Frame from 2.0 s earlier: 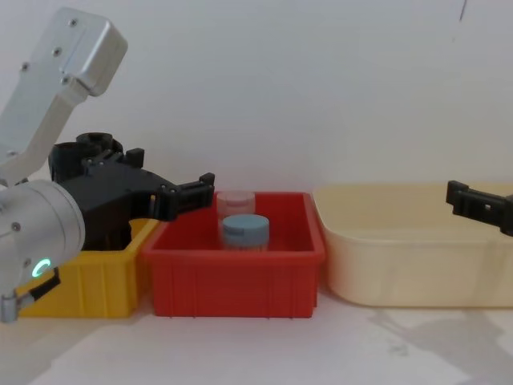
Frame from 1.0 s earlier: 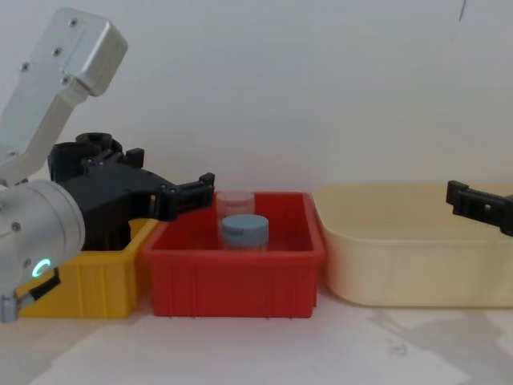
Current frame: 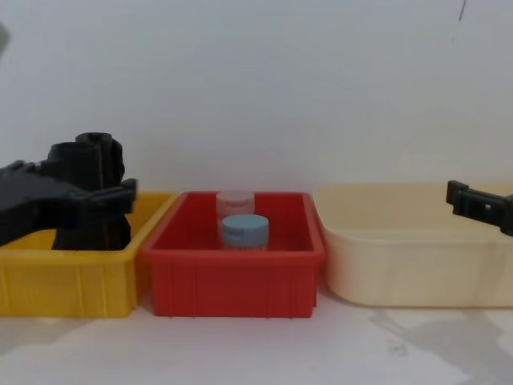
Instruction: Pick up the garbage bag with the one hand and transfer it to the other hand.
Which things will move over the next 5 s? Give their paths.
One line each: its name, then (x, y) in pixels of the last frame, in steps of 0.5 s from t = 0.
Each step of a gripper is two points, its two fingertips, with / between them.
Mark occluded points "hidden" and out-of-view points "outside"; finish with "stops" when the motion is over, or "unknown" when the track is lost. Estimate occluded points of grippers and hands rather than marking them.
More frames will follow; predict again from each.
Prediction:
black garbage bag roll: (82, 218) (82, 218) (82, 218) (82, 218) (83, 217) (93, 150) (103, 82) (160, 69) (209, 71) (236, 77) (245, 79)
robot's left gripper: (71, 165)/(142, 188) (12, 183)/(84, 199) (31, 190)/(97, 202) (55, 191)/(116, 202) (76, 192)/(112, 198) (86, 167)/(116, 171) (100, 58)/(128, 59) (152, 30)/(179, 27) (212, 48)/(237, 45) (239, 56)/(264, 53) (246, 58)/(271, 56)
robot's right gripper: (450, 187)/outside (450, 187)/outside (450, 187)/outside (450, 187)/outside (450, 187)/outside (450, 187)/outside (450, 187)/outside (450, 187)/outside (450, 187)/outside (432, 178)/(503, 165) (363, 150)/(426, 136)

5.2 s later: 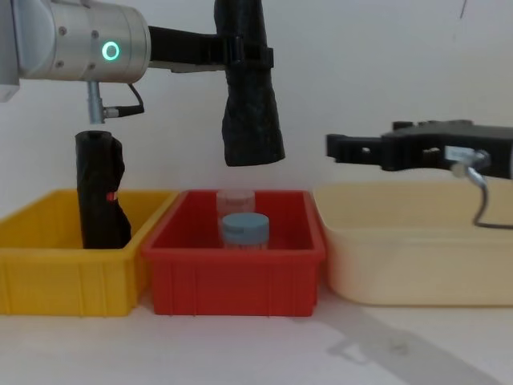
black garbage bag roll: (247, 79) (248, 80) (248, 80) (248, 80) (248, 80) (248, 80) (248, 80) (249, 80) (248, 81) (257, 80) (299, 71)
robot's left gripper: (247, 59)/(272, 56) (249, 59)/(274, 57) (249, 59)/(274, 57) (249, 59)/(274, 57) (249, 59)/(274, 57) (249, 59)/(274, 57) (249, 59)/(274, 57) (249, 59)/(274, 57) (249, 59)/(274, 57) (241, 60)/(284, 56) (224, 54)/(279, 46)
robot's right gripper: (332, 142)/(395, 127) (280, 138)/(342, 115) (251, 141)/(311, 108) (233, 147)/(291, 109) (230, 144)/(286, 106) (228, 147)/(283, 112) (221, 138)/(276, 108) (222, 127)/(264, 107) (227, 122)/(256, 109) (234, 120)/(263, 108) (284, 106)/(315, 96)

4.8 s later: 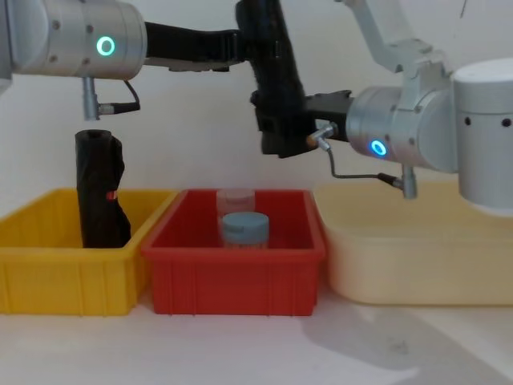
black garbage bag roll: (274, 75) (336, 73) (384, 116) (414, 207) (426, 243) stops
robot's left gripper: (232, 60)/(286, 54) (208, 45)/(263, 34) (159, 69)/(214, 62) (129, 101)/(185, 97) (120, 110)/(176, 108) (117, 113)/(174, 111) stops
robot's right gripper: (259, 111)/(289, 101) (321, 102)/(352, 94) (377, 127)/(409, 116) (410, 150)/(467, 129) (421, 130)/(484, 111) (382, 144)/(441, 123) (315, 162)/(368, 139) (230, 181)/(281, 155) (218, 204)/(265, 178) (232, 223)/(275, 194) (236, 234)/(278, 204)

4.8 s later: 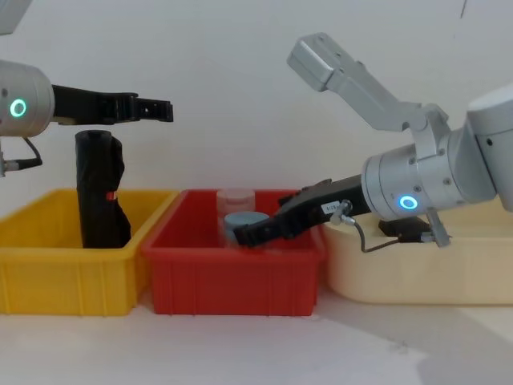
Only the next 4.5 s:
toothpick jar with blue lid: (247, 253) (246, 250) (246, 249) (247, 248) (276, 245) (324, 241) (372, 237) hidden hidden hidden
robot's left gripper: (116, 113)/(173, 112) (116, 113)/(173, 112) (116, 113)/(173, 112) (116, 113)/(173, 112) (116, 113)/(173, 112) (116, 113)/(173, 112) (116, 113)/(173, 112) (116, 113)/(173, 112) (138, 120)/(193, 120) (186, 140)/(238, 145)
robot's right gripper: (236, 233)/(278, 202) (231, 231)/(273, 202) (221, 232)/(263, 204) (223, 228)/(253, 209) (225, 210)/(255, 196) (278, 122)/(310, 118) (375, 78)/(410, 79) (415, 102)/(469, 97) (394, 101)/(453, 91) (379, 84)/(443, 73)

